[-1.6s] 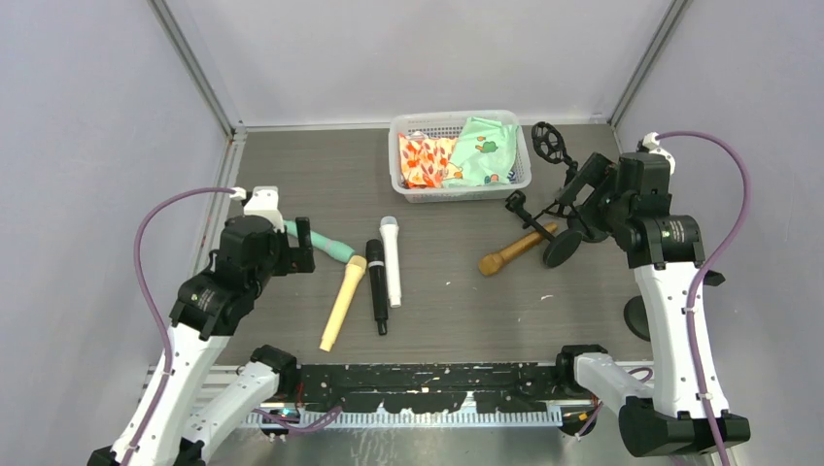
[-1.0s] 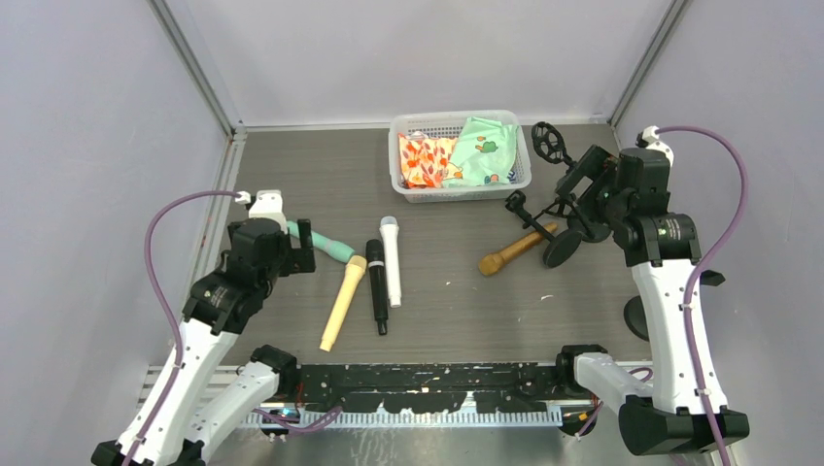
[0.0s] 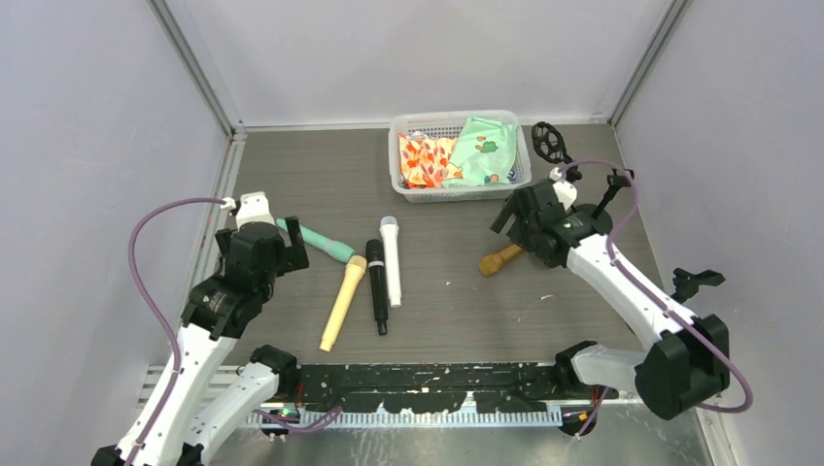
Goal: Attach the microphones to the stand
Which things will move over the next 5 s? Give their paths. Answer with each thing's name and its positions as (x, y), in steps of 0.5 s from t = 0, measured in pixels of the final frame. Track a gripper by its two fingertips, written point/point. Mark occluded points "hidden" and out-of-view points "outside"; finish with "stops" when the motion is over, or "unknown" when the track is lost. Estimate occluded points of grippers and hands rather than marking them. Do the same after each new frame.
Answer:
gold microphone: (515, 251) (515, 251) (515, 251) (496, 265) (471, 253) (444, 242) (426, 253) (423, 266) (422, 265) (420, 264) (417, 250)
robot's left gripper: (253, 253)/(298, 244) (254, 253)/(298, 245) (257, 253)/(301, 246) (259, 253)/(303, 246) (274, 248)/(317, 244) (317, 221)/(354, 224) (338, 206)/(370, 223) (387, 234)/(408, 261) (399, 252)/(419, 276) (410, 265)/(417, 274) (404, 262)/(412, 270)
robot's right gripper: (498, 227)/(530, 246) (492, 240)/(519, 260) (492, 247)/(513, 262) (482, 268)/(495, 277) (457, 268)/(470, 273) (442, 259)/(455, 250) (447, 266)/(448, 249) (449, 265)/(443, 249) (445, 261)/(439, 245) (442, 257)/(435, 241) (435, 255)/(437, 218)

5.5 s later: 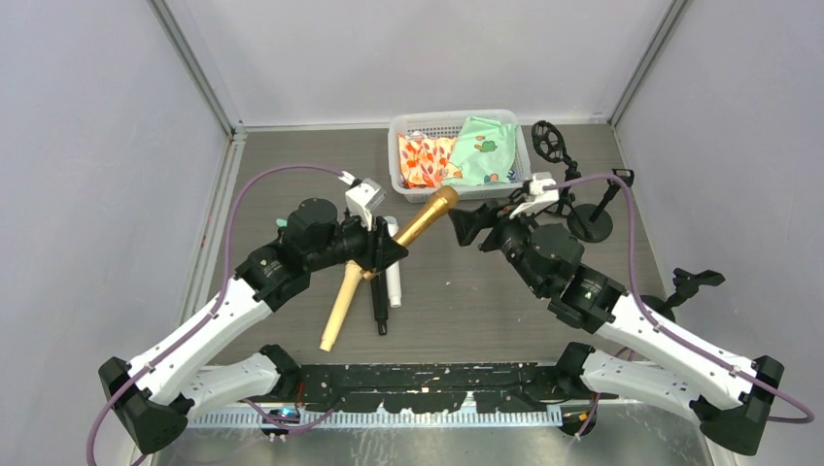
gold microphone: (412, 230) (415, 227) (434, 226) (487, 218) (595, 221) (643, 225) (654, 228) (655, 229) (656, 229) (664, 229) (647, 227)
black round-base microphone stand: (542, 230) (542, 230) (542, 230) (542, 230) (542, 230) (542, 230) (542, 230) (543, 231) (537, 234) (513, 249) (484, 267)
robot's left gripper: (397, 243)/(406, 250) (400, 239)/(409, 245) (405, 241)/(414, 247) (399, 232)/(429, 242) (464, 241)/(498, 243) (508, 234)/(540, 227) (522, 234)/(550, 224) (526, 235)/(550, 227) (535, 233)/(545, 230) (508, 249)/(516, 249) (478, 268)/(484, 270)
robot's right gripper: (451, 210)/(480, 206) (428, 203)/(444, 221) (413, 209)/(420, 218) (486, 196)/(498, 203) (600, 201)/(614, 210) (633, 202)/(647, 211) (643, 206)/(656, 216) (644, 208)/(657, 217) (644, 209)/(658, 217) (654, 208)/(668, 217) (629, 206)/(645, 212)

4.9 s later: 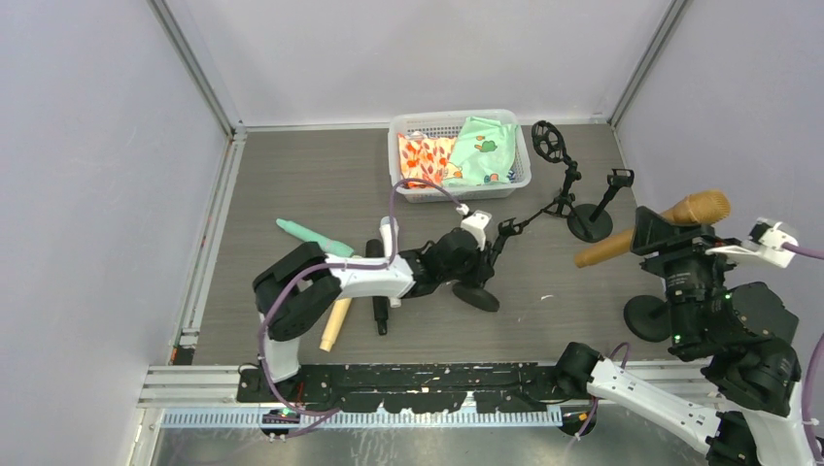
gold microphone: (654, 228) (594, 218) (557, 222) (526, 226) (523, 228) (526, 229) (526, 229) (521, 224) (506, 220) (491, 217) (487, 215)
black round-base microphone stand: (488, 269) (457, 256) (453, 257) (449, 257) (446, 254) (445, 256) (444, 259) (444, 262) (449, 264) (455, 268) (455, 270)
robot's left gripper: (486, 267)/(492, 270) (455, 250)/(460, 254) (450, 231)/(464, 240) (434, 241)/(456, 259) (436, 221)/(454, 241) (452, 230)/(462, 248) (453, 234)/(456, 239) (447, 237)/(453, 241) (447, 236)/(453, 239) (452, 240)/(457, 243) (453, 242)/(458, 245)
robot's right gripper: (639, 206)/(655, 213) (573, 201)/(592, 200) (514, 210)/(531, 204) (507, 214)/(522, 211) (504, 215)/(520, 212) (508, 216)/(523, 214) (513, 215)/(527, 213) (506, 208)/(520, 206) (490, 206)/(504, 200) (475, 204)/(490, 197) (469, 201)/(484, 193)

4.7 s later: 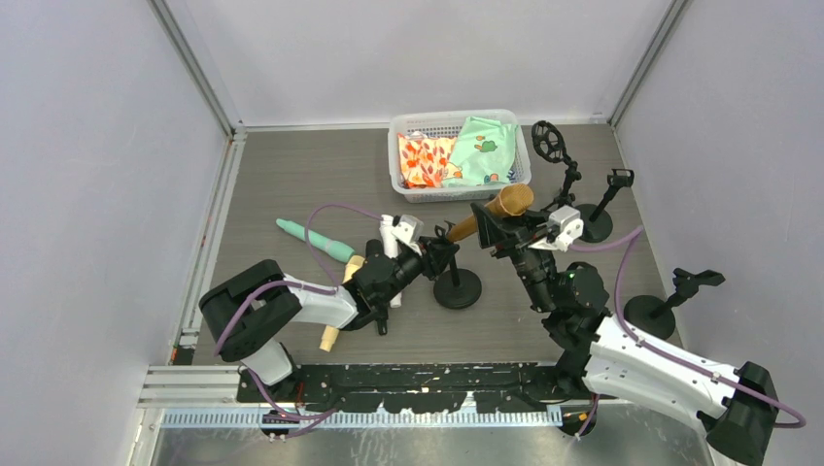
gold microphone: (489, 214) (484, 217) (479, 222) (474, 226) (469, 224) (460, 221) (451, 218) (447, 217) (447, 219) (451, 228) (452, 236)
robot's right gripper: (475, 201)/(490, 194) (467, 204)/(481, 196) (457, 218)/(471, 208) (457, 222)/(471, 212) (453, 221)/(467, 212) (441, 219)/(455, 210) (430, 220)/(444, 211) (425, 222)/(438, 214) (426, 225)/(438, 217) (437, 228)/(452, 220) (452, 250)/(476, 231)

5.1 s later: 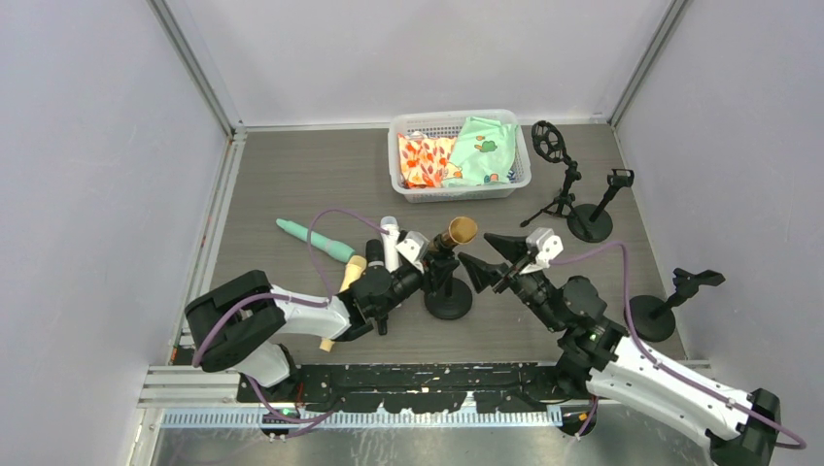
gold microphone: (452, 237) (433, 200) (356, 150) (324, 113) (334, 96) (336, 106) (334, 114) stops
black round-base microphone stand: (445, 279) (427, 242) (362, 201) (338, 166) (341, 142) (342, 152) stops
robot's left gripper: (450, 253)/(456, 258) (436, 220)/(443, 225) (350, 171)/(358, 172) (319, 144)/(326, 144) (334, 117)/(341, 118) (335, 127)/(343, 128) (313, 150)/(342, 150) (299, 186)/(334, 174) (294, 238)/(331, 228) (301, 246)/(338, 238) (307, 247)/(343, 241)
robot's right gripper: (459, 253)/(483, 234) (475, 255)/(497, 240) (476, 255)/(498, 240) (467, 259)/(489, 244) (462, 260)/(484, 244) (458, 257)/(482, 241) (468, 245)/(497, 231) (468, 247)/(498, 240) (466, 248)/(497, 246) (467, 244)/(497, 246) (487, 241)/(515, 250)

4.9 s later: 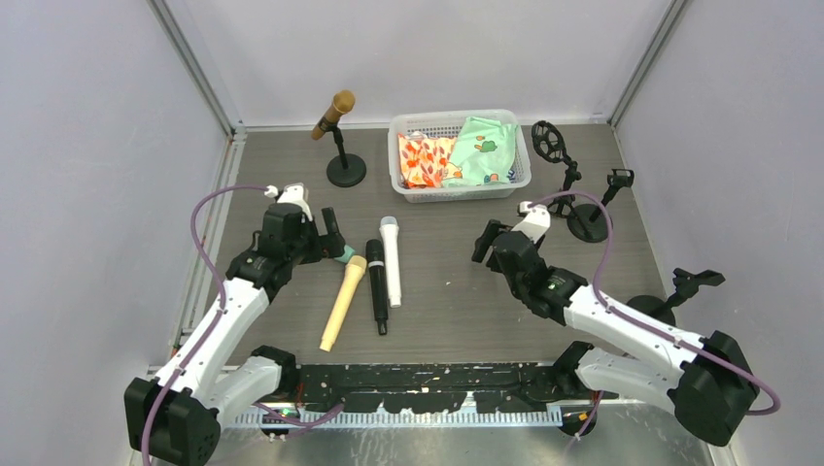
black round-base microphone stand: (599, 207) (599, 207) (599, 207) (599, 207) (599, 207) (599, 207) (599, 207) (599, 207) (599, 207) (620, 209) (619, 211)
robot's right gripper: (479, 241)/(508, 248) (497, 244)/(524, 255) (515, 242)/(541, 257) (542, 226)/(567, 244) (585, 184)/(611, 206) (603, 180)/(635, 208) (599, 173)/(638, 189) (605, 179)/(636, 185) (612, 183)/(635, 185) (631, 180)/(654, 180) (631, 179)/(656, 181)

